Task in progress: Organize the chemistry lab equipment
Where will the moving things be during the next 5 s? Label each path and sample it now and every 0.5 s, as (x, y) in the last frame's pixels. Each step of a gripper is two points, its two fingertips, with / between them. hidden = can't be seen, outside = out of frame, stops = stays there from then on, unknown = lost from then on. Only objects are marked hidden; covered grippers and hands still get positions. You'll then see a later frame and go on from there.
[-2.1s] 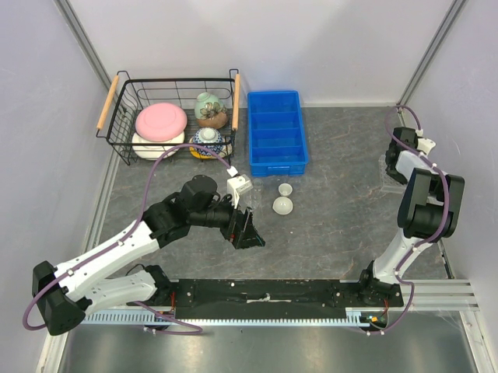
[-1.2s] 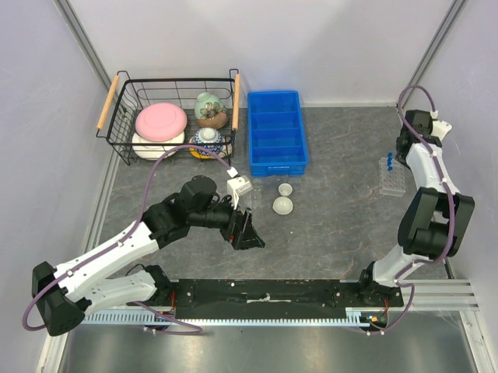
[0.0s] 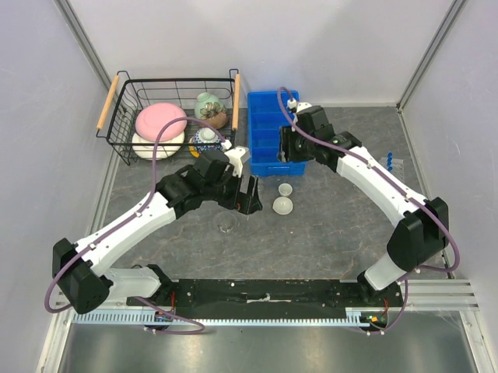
small glass flask: (258, 185) (258, 185) (258, 185) (258, 185) (258, 185) (259, 184) (260, 182) (266, 165) (273, 142) (266, 149) (263, 154)
robot's left gripper: (239, 198)/(261, 206) (219, 188)/(241, 191) (213, 194)/(235, 196) (213, 196)/(234, 198) stops
robot's right gripper: (279, 157)/(291, 155) (266, 181)/(276, 179) (259, 184)/(269, 181) (258, 180)/(267, 178) (262, 180)/(264, 180) (263, 180)/(263, 180) (265, 179)/(265, 179) (267, 156)/(267, 156) (279, 134)/(279, 134) (272, 143)/(272, 143) (268, 151)/(268, 151)

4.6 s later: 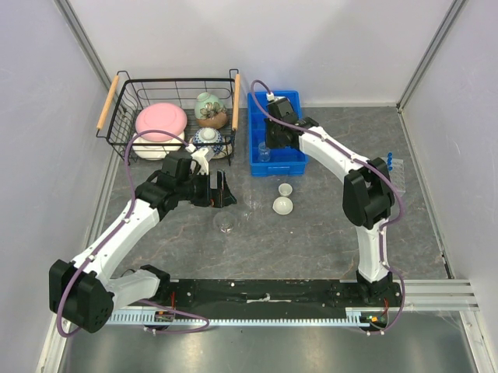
clear glass beaker: (252, 199) (252, 199) (252, 199) (252, 199) (252, 199) (252, 199) (252, 199) (254, 197) (273, 173) (292, 147) (287, 152)
robot's right gripper: (269, 145)/(269, 145) (268, 152)/(268, 152) (265, 152)/(270, 152) (265, 149)/(274, 148) (260, 182)/(269, 180) (255, 193)/(264, 190) (257, 198)/(263, 197) (260, 198)/(260, 198) (270, 165)/(270, 165) (302, 146)/(302, 146) (295, 152)/(295, 152)

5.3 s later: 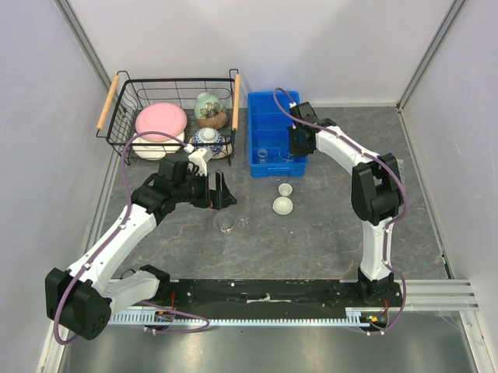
small white crucible: (286, 189) (286, 189) (286, 189) (286, 189) (286, 189) (286, 189) (286, 189) (286, 189) (286, 189) (288, 190) (295, 171)
robot's right gripper: (294, 156)/(294, 156) (294, 156)/(297, 156) (294, 149)/(299, 149) (287, 138)/(295, 137) (282, 155)/(290, 154) (292, 185)/(300, 183) (290, 184)/(298, 183) (292, 188)/(300, 188) (290, 191)/(297, 191) (293, 191)/(293, 191) (306, 179)/(306, 179)

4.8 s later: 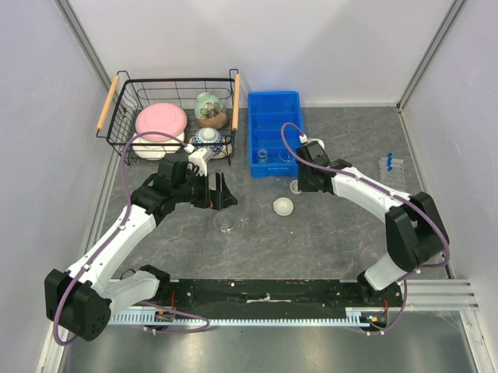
small white crucible: (296, 186) (290, 137) (282, 129) (285, 134) (289, 140) stops
robot's right gripper: (303, 187)/(303, 187) (299, 138)/(299, 138) (290, 129)/(290, 129) (293, 140)/(293, 140) (295, 143)/(295, 143) (292, 143)/(297, 143) (301, 126)/(308, 127) (286, 154)/(294, 154) (297, 198)/(305, 198) (292, 207)/(299, 209) (287, 205)/(294, 207)

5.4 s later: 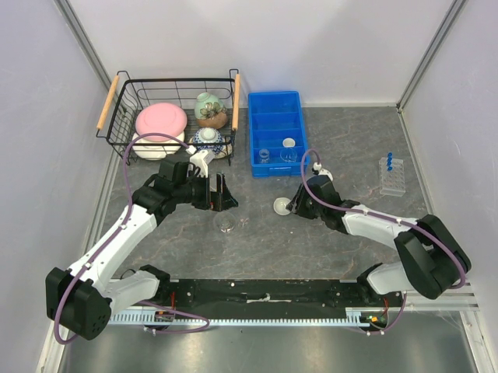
white evaporating dish: (283, 206) (282, 206) (284, 203) (276, 172) (268, 139) (270, 139) (267, 142) stops
robot's right gripper: (288, 207)/(295, 209) (288, 208)/(292, 210) (292, 210)/(292, 210) (285, 169)/(285, 169) (278, 138)/(278, 138) (278, 140)/(278, 140) (274, 143)/(274, 143) (274, 143)/(276, 143) (278, 132)/(284, 133) (281, 137)/(291, 137) (279, 151)/(290, 150)

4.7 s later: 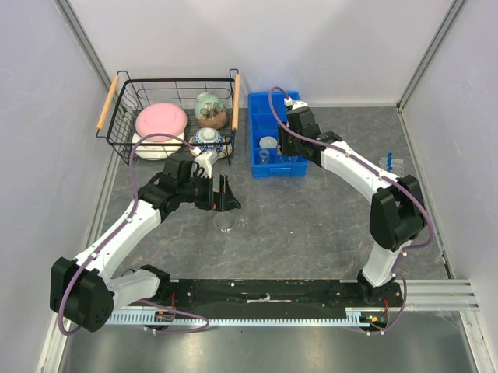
blue compartment bin: (277, 133) (277, 133) (277, 134) (278, 140) (283, 158) (294, 181) (296, 195) (297, 209) stops
small glass flask: (264, 155) (264, 155) (264, 156) (266, 163) (273, 183) (284, 209) (283, 226) (282, 242) (282, 246) stops
white evaporating dish: (268, 143) (268, 143) (269, 144) (270, 150) (276, 168) (286, 192) (286, 206) (286, 220) stops
robot's left gripper: (221, 203)/(240, 205) (221, 203)/(240, 205) (222, 203)/(240, 206) (222, 202)/(240, 205) (221, 201)/(239, 204) (221, 200)/(238, 204) (220, 199)/(238, 204) (214, 203)/(234, 205) (205, 212)/(225, 212) (215, 220)/(235, 221) (214, 219)/(230, 220)
robot's right gripper: (279, 148)/(289, 148) (277, 158)/(287, 157) (278, 161)/(287, 160) (281, 169)/(291, 168) (290, 188)/(300, 187) (302, 215)/(311, 214) (299, 240)/(308, 238) (293, 241)/(304, 238) (297, 221)/(310, 218) stops

